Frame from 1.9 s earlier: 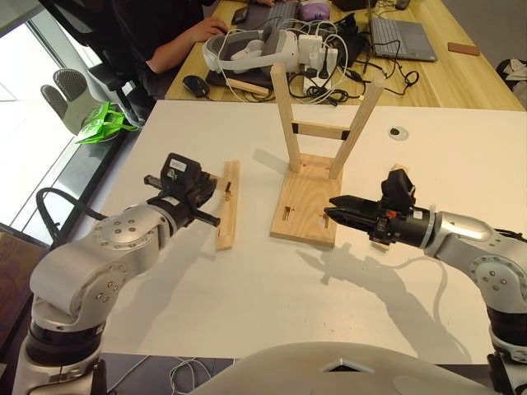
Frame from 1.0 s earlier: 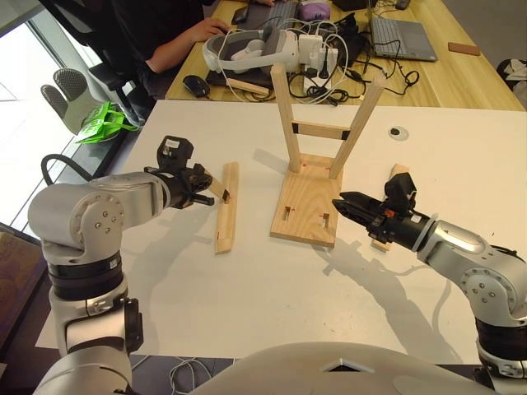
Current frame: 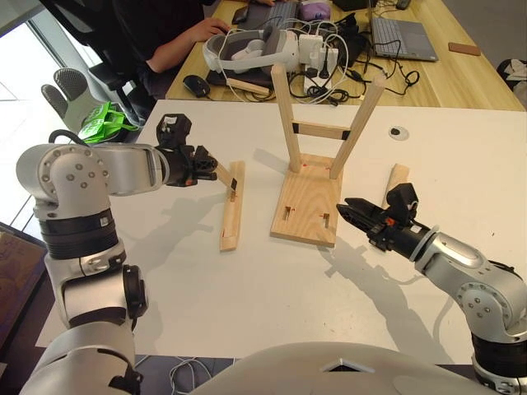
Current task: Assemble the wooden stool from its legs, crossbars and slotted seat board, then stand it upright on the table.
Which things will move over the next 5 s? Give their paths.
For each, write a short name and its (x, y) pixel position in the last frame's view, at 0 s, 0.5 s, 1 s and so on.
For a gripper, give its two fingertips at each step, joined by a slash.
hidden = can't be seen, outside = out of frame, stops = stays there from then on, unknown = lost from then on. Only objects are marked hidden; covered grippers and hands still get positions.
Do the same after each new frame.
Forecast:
short wooden crossbar with black ends: (217, 170) (219, 174) (222, 178) (222, 180) (222, 176) (228, 175) (239, 183) stops
wooden stool leg: (233, 205) (234, 205) (235, 204) (236, 203) (235, 201) (239, 200) (244, 208) stops
left gripper: (212, 158)/(217, 165) (213, 163)/(218, 170) (214, 168)/(220, 175) (216, 169)/(221, 176) (216, 166)/(222, 173) (222, 166)/(228, 172) (234, 169)/(239, 179) (238, 175)/(244, 186) (229, 171)/(238, 177) (246, 115)/(260, 123) (261, 89)/(280, 100)
right gripper: (336, 206)/(344, 199) (335, 205)/(344, 199) (335, 205)/(343, 198) (334, 204)/(342, 198) (334, 204)/(342, 197) (334, 205)/(342, 198) (332, 206)/(340, 199) (332, 208)/(340, 201) (336, 207)/(345, 201) (333, 171)/(343, 166) (328, 145)/(338, 140)

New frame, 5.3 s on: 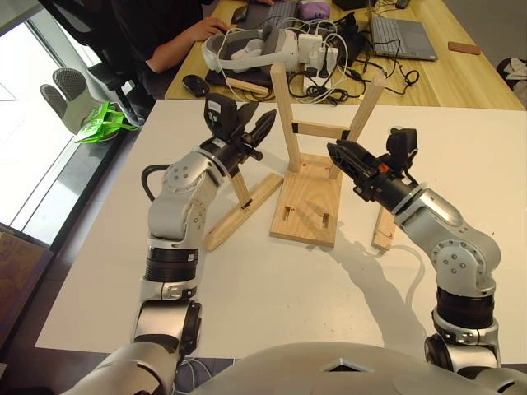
short wooden crossbar with black ends: (240, 186) (240, 186) (238, 185) (237, 184) (242, 188) (241, 186) (242, 187) (242, 187) (242, 187) (220, 182) (212, 184)
wooden stool leg: (243, 211) (243, 211) (243, 211) (243, 211) (244, 213) (244, 211) (244, 211) (244, 211) (244, 211) (236, 205) (230, 201)
left gripper: (259, 101)/(276, 109) (240, 80)/(260, 88) (219, 22)/(246, 29) (210, 0)/(243, 0) (240, 110)/(259, 115) (235, 130)/(251, 134) (216, 152)/(235, 154) (242, 138)/(261, 144) (279, 116)/(297, 126) (218, 173)/(233, 177) (194, 197)/(212, 209)
right gripper: (327, 144)/(337, 140) (326, 145)/(335, 141) (327, 144)/(337, 140) (328, 145)/(338, 141) (328, 146)/(338, 141) (328, 146)/(338, 141) (333, 143)/(343, 139) (336, 145)/(345, 140) (338, 148)/(347, 143) stops

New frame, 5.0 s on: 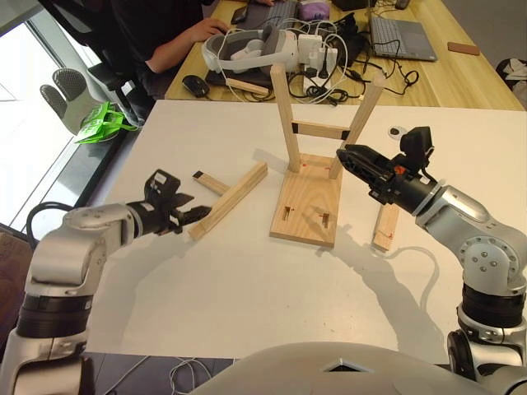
short wooden crossbar with black ends: (212, 184) (212, 184) (204, 177) (183, 162) (129, 81) hidden hidden hidden hidden (309, 176) (311, 160)
wooden stool leg: (230, 201) (230, 201) (222, 195) (206, 181) (173, 69) (241, 13) (344, 22) (357, 31) (372, 44) (370, 132) (372, 163)
left gripper: (194, 197)/(212, 209) (196, 208)/(213, 221) (197, 210)/(211, 220) (181, 194)/(195, 201) (152, 78)/(180, 80) (216, 13)/(255, 22) (311, 35)/(332, 59) (321, 44)/(339, 70) (299, 105)/(319, 136) (269, 145)/(289, 168) (248, 163)/(268, 179)
right gripper: (336, 151)/(346, 145) (335, 153)/(344, 147) (333, 154)/(342, 149) (335, 152)/(344, 147) (342, 91)/(360, 77) (385, 22)/(412, 2) (410, 0)/(437, 0) (415, 0)/(440, 0) (419, 0)/(431, 0) (378, 111)/(381, 98) (361, 153)/(363, 133)

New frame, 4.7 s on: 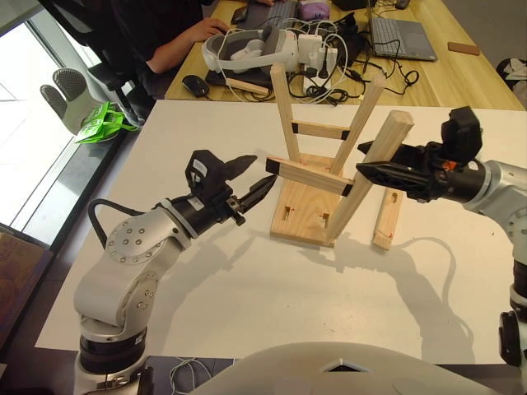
short wooden crossbar with black ends: (309, 176) (313, 150) (308, 196) (303, 201) (306, 204) (318, 193) (333, 181) (344, 183) (347, 181) (339, 181) (333, 183)
wooden stool leg: (368, 175) (375, 155) (365, 191) (356, 197) (357, 198) (368, 191) (380, 182) (393, 181) (395, 178) (386, 181) (380, 184)
slotted seat board with two legs attached: (315, 169) (315, 169) (315, 169) (316, 169) (321, 179) (329, 172) (337, 162) (339, 159) (340, 158) (337, 160) (335, 161)
left gripper: (257, 157)/(277, 175) (243, 166)/(262, 181) (187, 115)/(210, 117) (206, 95)/(231, 98) (217, 91)/(243, 94) (216, 90)/(241, 93) (211, 92)/(236, 97) (200, 103)/(226, 106) (197, 98)/(224, 100) (189, 104)/(216, 106) (189, 107)/(216, 108)
right gripper: (357, 166)/(357, 146) (364, 145)/(366, 124) (351, 197)/(351, 171) (338, 208)/(341, 181) (341, 206)/(343, 181) (356, 200)/(364, 176) (386, 187)/(398, 162) (432, 176)/(432, 146) (386, 209)/(384, 182) (378, 238)/(387, 215) (370, 259)/(381, 237)

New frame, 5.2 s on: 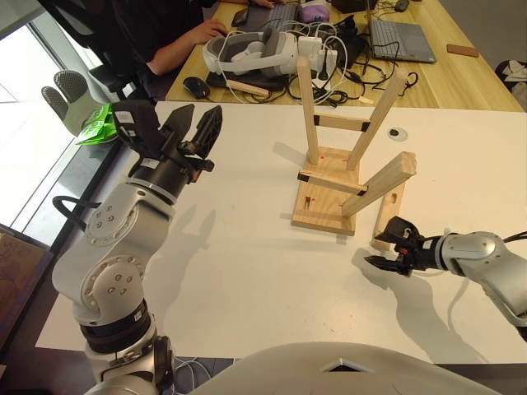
wooden stool leg: (390, 207) (391, 205) (394, 198) (400, 186) (407, 174) (428, 116) (432, 62) (366, 29) (305, 30) (314, 35) (298, 35)
left gripper: (193, 105)/(220, 106) (185, 102)/(212, 104) (178, 100)/(204, 101) (171, 98)/(198, 97) (165, 95)/(192, 94) (181, 71)/(205, 65) (217, 51)/(233, 52) (296, 52)/(296, 90) (254, 53)/(271, 89) (253, 50)/(270, 88) (249, 40)/(270, 78)
right gripper: (364, 258)/(375, 237) (377, 237)/(397, 223) (390, 219)/(415, 210) (402, 207)/(425, 197) (415, 195)/(436, 184) (432, 113)/(458, 103) (434, 38)/(464, 30) (372, 0)/(399, 0) (313, 0)/(333, 0) (311, 0)/(331, 0) (292, 0)/(312, 0)

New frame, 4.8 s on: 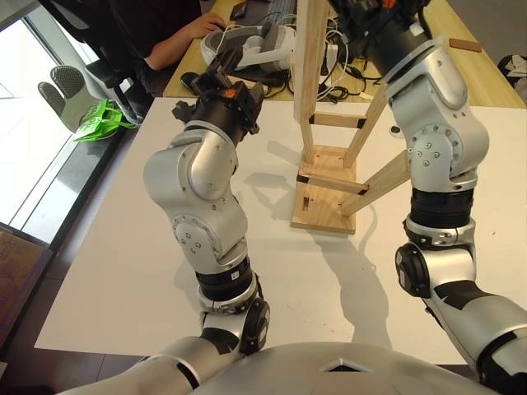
wooden stool leg: (311, 37) (278, 31) (222, 7) (243, 10) (263, 25) (271, 77) (225, 79) (178, 85) (224, 131) (246, 146) (256, 151)
left gripper: (240, 46)/(261, 85) (262, 30)/(282, 68) (224, 35)/(251, 70) (206, 21)/(235, 59) (205, 12)/(227, 54) (248, 26)/(240, 75) (210, 30)/(203, 78) (174, 58)/(195, 64) (219, 109)/(243, 104) (241, 125)/(262, 120) (251, 130)/(270, 125)
right gripper: (305, 0)/(325, 0) (273, 0)/(292, 0) (268, 0)/(288, 0) (289, 0)/(310, 0) (310, 20)/(332, 13) (325, 106)/(348, 73) (331, 138)/(339, 109) (354, 216)/(348, 175) (379, 277)/(375, 245) (371, 275)/(369, 244) (356, 258)/(355, 227)

